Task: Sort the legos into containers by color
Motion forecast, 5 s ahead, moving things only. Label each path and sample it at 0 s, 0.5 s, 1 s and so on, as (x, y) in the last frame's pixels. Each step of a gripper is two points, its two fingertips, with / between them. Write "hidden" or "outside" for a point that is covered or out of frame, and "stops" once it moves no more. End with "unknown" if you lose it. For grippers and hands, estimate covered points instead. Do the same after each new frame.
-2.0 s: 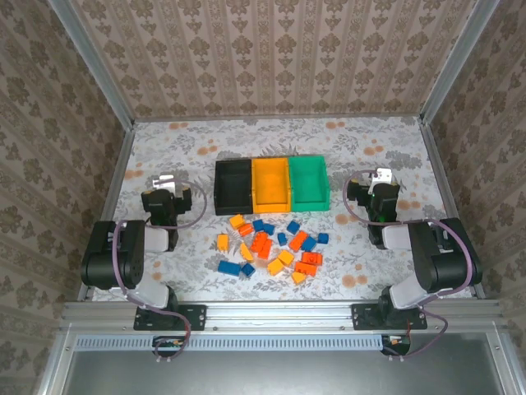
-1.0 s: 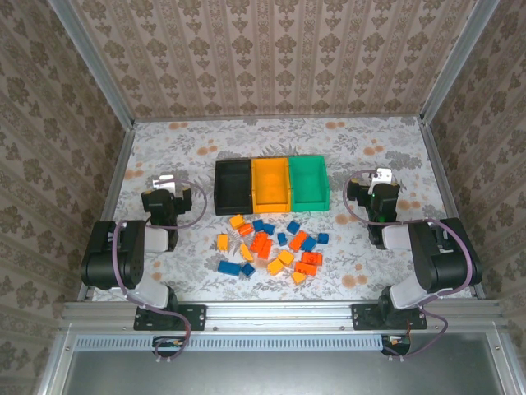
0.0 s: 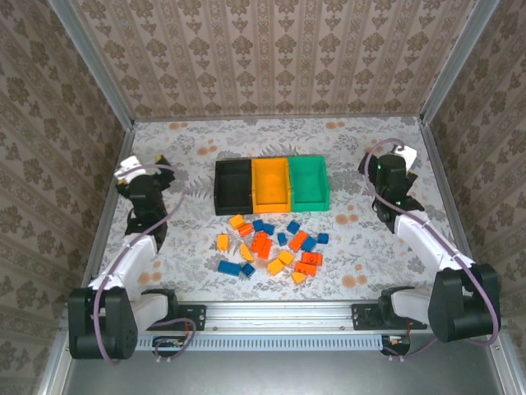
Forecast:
small blue square brick: (323, 238) (323, 238) (323, 238) (323, 238) hidden hidden hidden hidden hidden (312, 176) (312, 176)
robot's left gripper: (128, 174)/(156, 159) (137, 186)/(152, 164) (180, 204)/(199, 188) (186, 214)/(206, 199) (187, 215)/(207, 200) (192, 216)/(212, 202) (190, 221)/(214, 208) (206, 232)/(229, 229) (213, 242)/(228, 242) (217, 234)/(226, 234) (220, 181)/(228, 180)
robot's right gripper: (373, 157)/(401, 171) (359, 174)/(384, 190) (318, 218)/(340, 222) (317, 230)/(335, 234) (319, 235)/(330, 237) (314, 208)/(324, 209) (304, 179)/(315, 181) (300, 177)/(322, 181) (306, 184)/(329, 188) (308, 184)/(331, 189) (314, 195)/(336, 200)

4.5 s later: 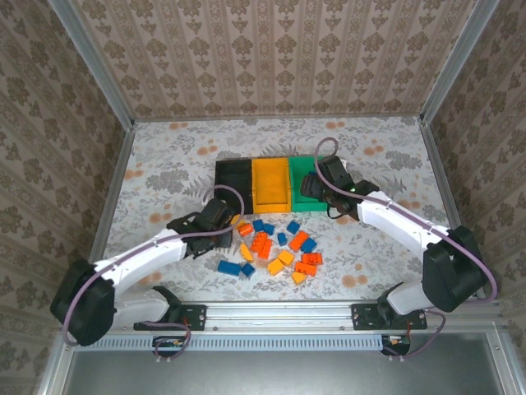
small yellow brick: (298, 276) (298, 276) (298, 276) (298, 276) (298, 276) (296, 280) (294, 296) stops
orange rectangular brick: (306, 268) (306, 268) (306, 268) (306, 268) (306, 268) (306, 271) hidden hidden hidden (274, 181) (274, 181)
orange sloped brick: (311, 258) (311, 258) (311, 258) (311, 258) hidden hidden hidden hidden (324, 253) (324, 253) hidden
blue rectangular brick: (308, 246) hidden hidden hidden hidden hidden (314, 233) (314, 233) hidden (314, 233) (314, 233)
robot's left gripper: (217, 233)/(226, 234) (220, 181)/(228, 180) (226, 176)/(242, 175) (225, 181)/(254, 181) (211, 209)/(240, 207) (211, 210)/(239, 208) (210, 210)/(238, 208) (209, 211)/(237, 208) (206, 210)/(234, 208) (202, 216)/(231, 214) (197, 215)/(225, 211)
robot's right gripper: (308, 185)/(331, 189) (314, 195)/(336, 200) (311, 214)/(334, 216) (295, 250)/(312, 244) (300, 265)/(308, 260) (296, 271)/(305, 264) (303, 273)/(315, 265) (305, 272)/(313, 267) (279, 202)/(288, 200) (267, 178)/(283, 176) (272, 228)/(294, 219)

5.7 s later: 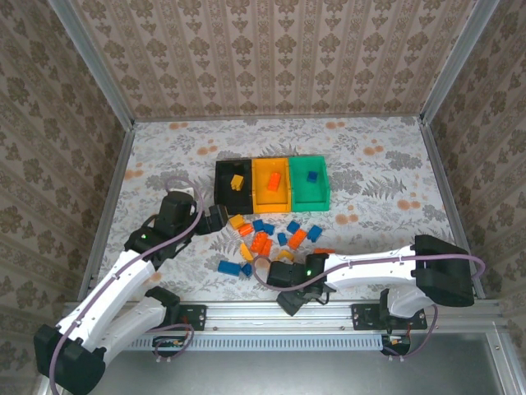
robot's left gripper: (193, 217)/(221, 212) (194, 219)/(221, 213) (195, 218)/(222, 212) (194, 218)/(221, 212) (193, 224)/(220, 218) (208, 231)/(233, 229) (231, 244)/(249, 246) (234, 250)/(247, 251) (232, 251)/(239, 252) (225, 214)/(232, 215) (227, 183)/(233, 183)
robot's right gripper: (289, 303)/(306, 285) (292, 305)/(302, 293) (292, 294)/(299, 286) (253, 206)/(261, 202) (224, 180)/(235, 176) (227, 178)/(246, 175) (263, 186)/(283, 184) (274, 186)/(294, 185) (274, 185)/(294, 184) (281, 186)/(301, 186) (289, 196)/(310, 196)

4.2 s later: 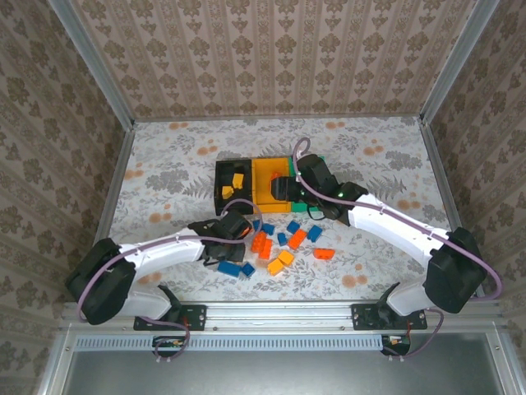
orange sloped brick: (324, 253) (324, 253) (324, 253) (324, 253) (324, 253) (324, 253) (324, 252) hidden hidden (278, 190) (273, 195)
robot's left gripper: (232, 250)/(238, 251) (225, 191)/(231, 190) (225, 181)/(238, 181) (224, 169)/(254, 169) (218, 207)/(247, 207) (211, 212)/(239, 210) (210, 213)/(238, 211) (208, 218)/(236, 215) (205, 224)/(233, 221) (206, 228)/(234, 225) (237, 234)/(258, 238)
robot's right gripper: (276, 184)/(296, 184) (284, 190)/(304, 190) (292, 199)/(313, 199) (303, 220)/(326, 220) (312, 245)/(337, 245) (310, 252)/(336, 252) (316, 252)/(334, 252) (297, 223)/(315, 222) (260, 179)/(277, 178) (257, 177)/(280, 176) (280, 191)/(305, 191)

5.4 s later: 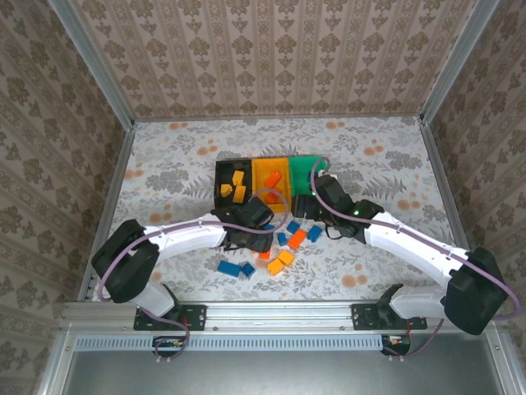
blue rectangular brick: (314, 233) (314, 233) (314, 233) (314, 233) (314, 233) (314, 233) (315, 234) (317, 233) (311, 215) (306, 198) (302, 184)
orange rectangular brick: (258, 242) hidden hidden hidden (278, 185) stops
robot's left gripper: (250, 237)/(265, 242) (253, 240)/(263, 244) (252, 237)/(260, 240) (260, 194)/(268, 196) (268, 179)/(280, 182) (258, 176)/(286, 182) (228, 217)/(256, 222) (215, 220)/(244, 222) (210, 227)/(239, 228) (206, 231)/(234, 231) (202, 234)/(231, 233)
robot's right gripper: (298, 202)/(323, 204) (303, 200)/(328, 202) (304, 200)/(329, 203) (308, 202)/(333, 206) (312, 205)/(337, 209) (313, 218)/(336, 223) (309, 225)/(328, 231) (316, 230)/(325, 232) (309, 190)/(318, 191) (301, 172)/(312, 173) (296, 173)/(316, 176)

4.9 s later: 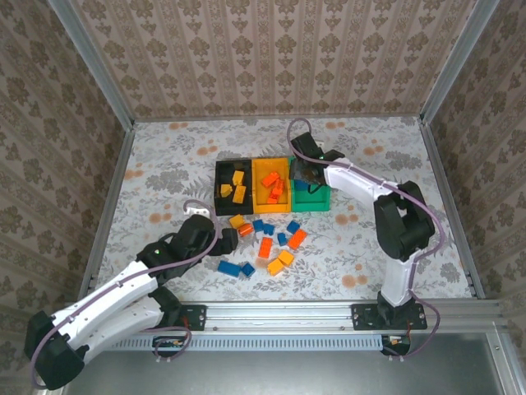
small blue brick: (282, 239) (282, 239) hidden hidden hidden hidden (308, 191) hidden (311, 198) stops
robot's right gripper: (297, 172)/(316, 174) (282, 212)/(302, 210) (276, 238)/(290, 234) (276, 238)/(286, 234) (279, 220)/(286, 219) (302, 172)/(309, 172) (297, 170)/(314, 171) (291, 207)/(315, 210) (289, 231)/(315, 234) (293, 241)/(312, 241) (307, 241)/(316, 241)

